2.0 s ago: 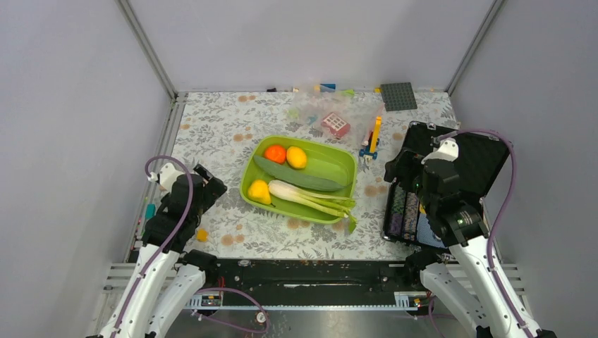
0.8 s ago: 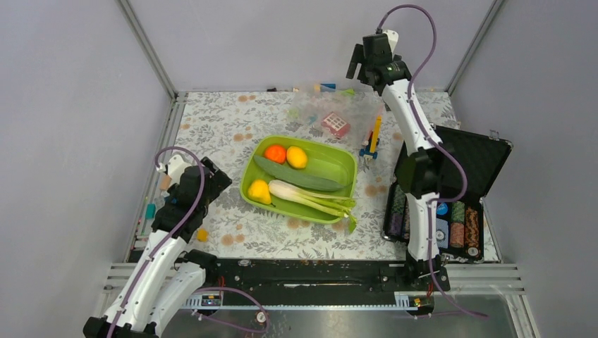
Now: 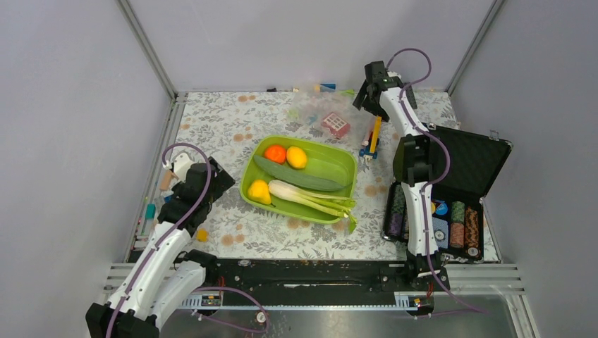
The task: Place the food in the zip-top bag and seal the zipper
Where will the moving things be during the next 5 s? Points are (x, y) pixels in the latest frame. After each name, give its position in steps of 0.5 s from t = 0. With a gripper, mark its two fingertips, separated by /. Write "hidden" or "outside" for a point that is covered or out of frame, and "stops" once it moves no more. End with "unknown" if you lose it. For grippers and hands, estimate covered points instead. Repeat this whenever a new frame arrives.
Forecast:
clear zip-top bag: (335, 114) (325, 115) (318, 113) (316, 112) (311, 109) (286, 137) (249, 171) (265, 212) (268, 223) stops
robot's left gripper: (204, 194)/(226, 175) (203, 195)/(225, 176) (202, 196)/(225, 177) (202, 196)/(225, 178) (206, 196)/(228, 178) (210, 197)/(230, 181) (195, 199)/(214, 183) (247, 209)/(265, 199) (266, 214)/(282, 208) stops
robot's right gripper: (360, 109)/(381, 120) (352, 119)/(369, 130) (353, 119)/(360, 124) (353, 117)/(353, 117) (340, 68)/(340, 68) (298, 124)/(298, 124) (272, 157)/(272, 157) (309, 196)/(309, 196) (300, 209)/(320, 204) (324, 204)/(349, 192) (315, 204)/(339, 190)

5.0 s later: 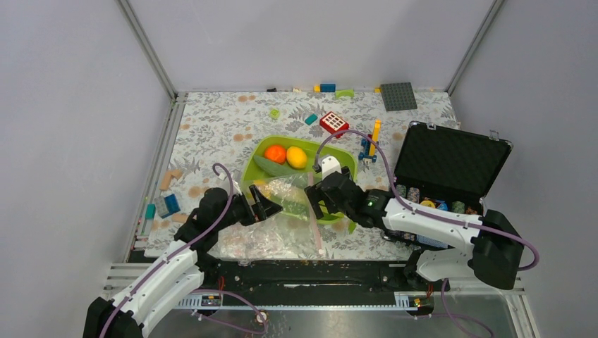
clear zip-top bag: (269, 223) (267, 223) (265, 223) (260, 220) (256, 216) (252, 215) (245, 218) (246, 218) (244, 209) (235, 204) (225, 199)
robot's left gripper: (266, 212)/(282, 207) (266, 212)/(281, 207) (268, 212)/(283, 207) (266, 212)/(282, 207) (247, 197)/(269, 192) (244, 188)/(267, 184) (247, 186)/(267, 182) (247, 191)/(249, 191) (236, 187)/(237, 186) (224, 181)/(225, 181) (219, 176)/(220, 176)
robot's right gripper: (315, 204)/(338, 190) (304, 203)/(326, 190) (293, 206)/(304, 198) (293, 203)/(293, 203) (277, 191)/(277, 191) (270, 193)/(270, 193) (265, 195)/(265, 195) (280, 191)/(280, 191) (295, 179)/(295, 179) (284, 187)/(290, 181) (286, 193)/(303, 172)

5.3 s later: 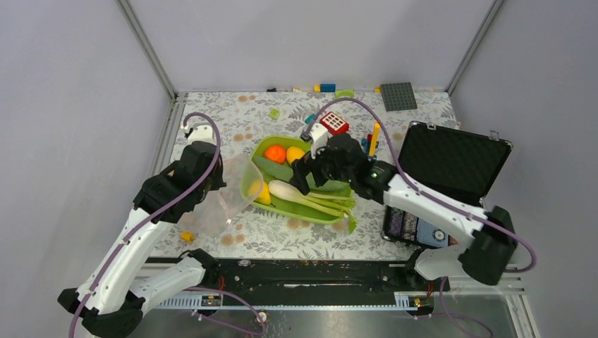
clear zip-top bag: (221, 196) (217, 194) (217, 194) (218, 195) (220, 195) (221, 195) (226, 196) (231, 199) (236, 202) (240, 205) (240, 206)
green cucumber: (297, 176) (297, 176) (297, 176) (297, 176) (295, 170) (292, 152) (277, 137) (254, 144) (249, 170) (253, 184) (253, 197)
robot's left gripper: (215, 172)/(216, 172) (216, 171)/(218, 171) (217, 173)/(219, 173) (220, 173)/(221, 173) (224, 175)/(225, 175) (228, 175)/(229, 175) (238, 177)/(239, 177) (246, 178)/(247, 178) (251, 181)/(252, 181) stops
robot's right gripper: (290, 181)/(309, 164) (272, 173)/(289, 161) (269, 178)/(284, 166) (274, 177)/(284, 169) (276, 171)/(279, 167) (272, 144)/(277, 140) (274, 129)/(276, 123) (246, 148)/(243, 142) (249, 172)/(247, 166) (246, 183)/(244, 175) (259, 199)/(258, 179)

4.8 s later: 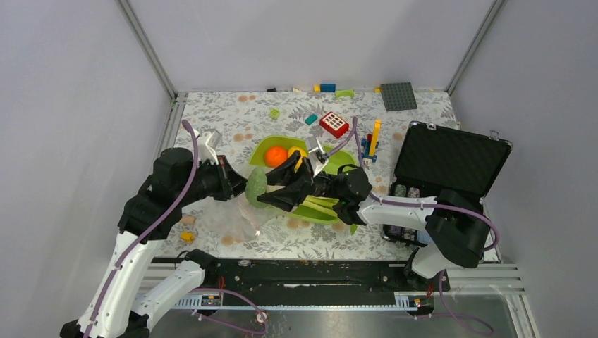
clear zip-top bag: (239, 206) (241, 206) (245, 205) (244, 201) (242, 195) (240, 190) (227, 188) (222, 191) (229, 197) (235, 203) (234, 202)
green cucumber: (257, 190) (246, 211) (250, 210) (248, 207) (245, 204) (242, 200) (230, 200) (225, 204) (230, 211) (235, 216) (234, 216)
robot's left gripper: (251, 182)/(252, 182) (252, 181)/(253, 181) (251, 179)/(252, 179) (252, 178)/(253, 178) (252, 179)/(253, 179) (250, 183)/(251, 183) (230, 170)/(231, 170) (228, 171)/(229, 171) (242, 189)/(243, 188) stops
robot's right gripper: (257, 196)/(255, 180) (260, 195)/(264, 177) (277, 184)/(291, 171) (297, 199)/(311, 193) (294, 203)/(295, 203) (256, 170)/(256, 170) (287, 193)/(287, 193) (270, 197)/(272, 196) (291, 183)/(314, 171) (290, 156)/(314, 153) (286, 159)/(309, 159)

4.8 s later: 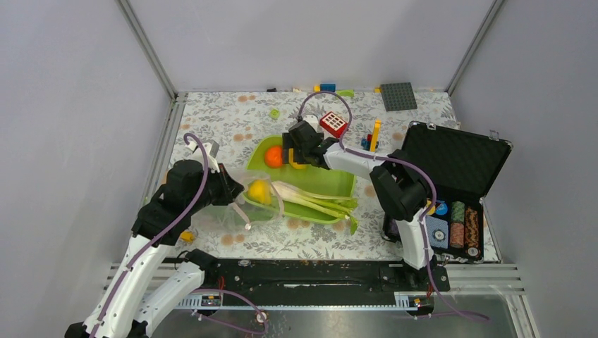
yellow lemon: (298, 159) (287, 169) (275, 180) (262, 190) (251, 190) (243, 197) hidden hidden hidden hidden hidden
robot's left gripper: (242, 186)/(243, 186) (242, 186)/(243, 186) (242, 185)/(243, 185) (242, 184)/(243, 184) (238, 184)/(239, 183) (238, 184)/(238, 184) (228, 182)/(228, 182) (222, 181)/(223, 181) (227, 183)/(228, 183) (230, 181)/(231, 181) (234, 183)/(235, 183)
robot's right gripper: (287, 158)/(310, 157) (288, 159)/(306, 160) (293, 165)/(310, 160) (257, 201)/(269, 189) (242, 200)/(261, 191) (244, 201)/(264, 192) (245, 202)/(265, 186) (302, 206)/(318, 184) (320, 211)/(330, 188) (323, 214)/(329, 197) (327, 201)/(329, 196)

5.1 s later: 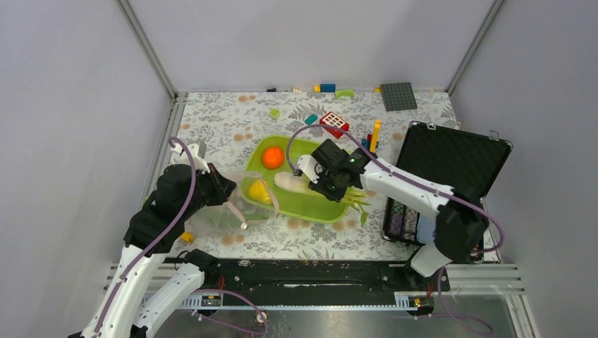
clear zip-top bag: (232, 204) (233, 204) (236, 205) (243, 206) (248, 206) (248, 199) (251, 190) (255, 189) (259, 189) (257, 203) (255, 220)
green cucumber: (229, 218) (230, 218) (234, 219) (242, 221) (248, 219) (251, 210) (257, 204) (262, 203) (264, 204) (265, 215) (265, 228)
yellow lemon: hidden hidden hidden hidden hidden hidden (237, 170) (241, 173) (244, 175) (243, 193) (243, 212)
celery stalk: (320, 191) (334, 191) (317, 224) (287, 213) (260, 205) (253, 196) (258, 189) (261, 189) (264, 189) (262, 200) (259, 214)
green plastic tray: (299, 179) (299, 179) (299, 179) (299, 179) (299, 179) (299, 179) (310, 174) (314, 173) (321, 170) stops
orange fruit: (273, 158) (273, 158) (273, 158) (273, 158) (273, 158) (273, 158) (284, 150) (288, 149) (294, 149) stops
yellow pear: (260, 191) (260, 191) (260, 191) (260, 191) hidden hidden hidden hidden (279, 178) hidden (278, 178)
robot's left gripper: (235, 183)/(236, 183) (236, 181)/(237, 181) (246, 185)/(247, 185) (252, 190)/(253, 190) (261, 193)/(262, 193) (265, 201)/(265, 201) (269, 198)/(269, 199) (267, 195)/(267, 195) (265, 193)/(265, 193) stops
robot's right gripper: (331, 198)/(333, 193) (343, 204)/(345, 198) (327, 237)/(329, 232) (283, 223)/(287, 220) (254, 208)/(258, 208) (250, 198)/(254, 200) (255, 194)/(259, 196) (259, 196)/(265, 197) (263, 200)/(271, 197) (262, 206)/(281, 196) (263, 205)/(280, 193)

